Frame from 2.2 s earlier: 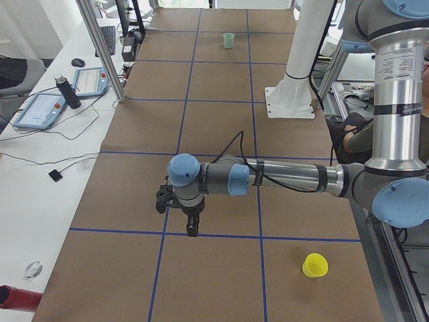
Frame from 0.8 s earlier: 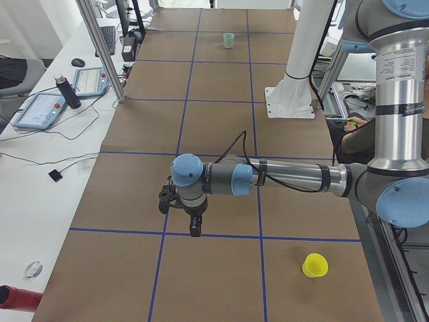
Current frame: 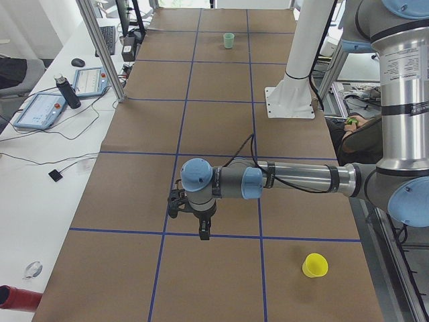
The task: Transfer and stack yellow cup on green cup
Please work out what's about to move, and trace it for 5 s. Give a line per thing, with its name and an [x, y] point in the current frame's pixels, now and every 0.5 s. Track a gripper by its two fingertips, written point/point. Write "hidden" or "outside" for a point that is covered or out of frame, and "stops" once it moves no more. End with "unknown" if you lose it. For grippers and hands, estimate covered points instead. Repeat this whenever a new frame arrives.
robot's left gripper: [207, 235]/[209, 211] [213, 227]/[214, 203] [210, 221]/[207, 197] [209, 225]/[200, 206] [214, 235]/[199, 222] [240, 249]/[219, 244] [269, 246]/[246, 249] [289, 241]/[268, 249] [305, 246]/[286, 256] [313, 249]/[294, 260] [317, 259]/[298, 270]
robot's right gripper: [212, 11]/[213, 4] [212, 11]/[212, 5] [213, 12]/[213, 6] [212, 12]/[213, 6] [212, 13]/[213, 7] [212, 13]/[213, 8] [213, 16]/[213, 11] [214, 18]/[213, 14] stops

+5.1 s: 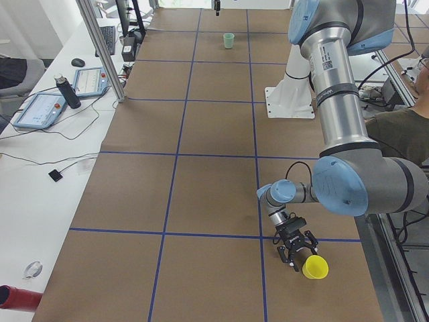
yellow cup: [315, 267] [316, 267] [316, 267] [317, 266] [322, 275] [300, 273] [260, 264] [219, 254] [192, 204] [168, 145] [167, 110]
robot's left gripper: [317, 260]/[298, 271] [318, 260]/[300, 271] [322, 263]/[304, 274] [325, 263]/[307, 274] [329, 273]/[315, 282] [324, 297]/[305, 301] [297, 310]/[276, 307] [233, 271]/[218, 263] [175, 213]/[167, 205] [156, 151]/[154, 143] [165, 111]/[168, 103]
robot's right gripper: [217, 18]/[216, 13] [218, 18]/[216, 12] [218, 17]/[216, 12] [218, 17]/[216, 12] [218, 17]/[216, 12] [217, 17]/[215, 12] [217, 17]/[215, 12] [216, 18]/[214, 13] [212, 19]/[210, 14] [206, 19]/[204, 14] [200, 20]/[199, 15]

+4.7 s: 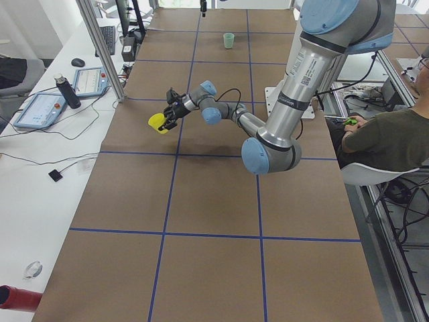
yellow cup: [159, 123] [172, 103] [184, 84] [193, 74] [196, 75] [197, 75] stops
robot's left gripper: [159, 131]/[159, 123] [169, 101]/[174, 94] [184, 85]/[189, 78] [191, 82]/[198, 75] [193, 80]/[201, 75] [195, 81]/[203, 78] stops
robot's right gripper: [204, 19]/[202, 14] [197, 21]/[197, 17] [189, 33]/[189, 29] [187, 52]/[189, 48] [188, 59]/[190, 54] [191, 63]/[193, 59] [197, 69]/[198, 64] [199, 72]/[200, 67] [200, 74]/[201, 70] stops

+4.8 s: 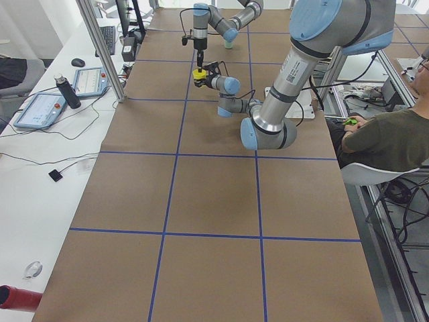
yellow cup: [200, 76] [200, 76] [200, 66] [201, 50] [203, 35] [214, 29] [224, 25] [225, 27] [226, 31] [228, 37] [229, 38]
robot's left gripper: [195, 80]/[204, 77] [195, 80]/[204, 77] [195, 78]/[207, 73] [196, 81]/[208, 75] [195, 85]/[206, 78] [190, 89]/[200, 82] [188, 90]/[198, 83] [188, 90]/[198, 83] [188, 90]/[198, 82] [188, 90]/[198, 82] [186, 93]/[196, 86]
robot's right gripper: [200, 75]/[201, 72] [200, 74]/[200, 74] [198, 72]/[198, 71] [196, 54]/[196, 54] [205, 30]/[205, 30] [217, 22]/[217, 22] [224, 23]/[224, 22] [225, 24]/[225, 24] stops

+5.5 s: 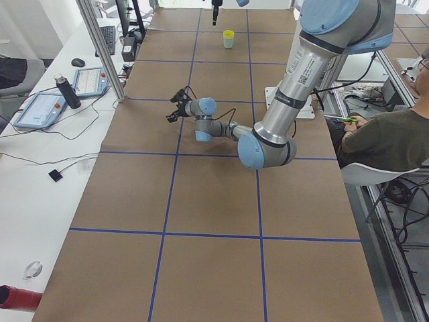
robot's left gripper: [168, 117]/[177, 106] [146, 138]/[155, 125] [137, 154]/[144, 138] [142, 207]/[156, 191] [174, 228]/[182, 205] [184, 225]/[192, 203] [192, 218]/[200, 196] [187, 218]/[196, 196] [190, 216]/[199, 195] [198, 220]/[206, 198] [199, 222]/[207, 200]
robot's right gripper: [214, 28]/[215, 22] [202, 27]/[203, 22] [193, 20]/[194, 14] [191, 12]/[192, 7] [195, 10]/[196, 4] [198, 9]/[198, 3] [198, 6]/[198, 0] [200, 4]/outside [202, 4]/outside [207, 7]/[206, 1] [209, 10]/[208, 4]

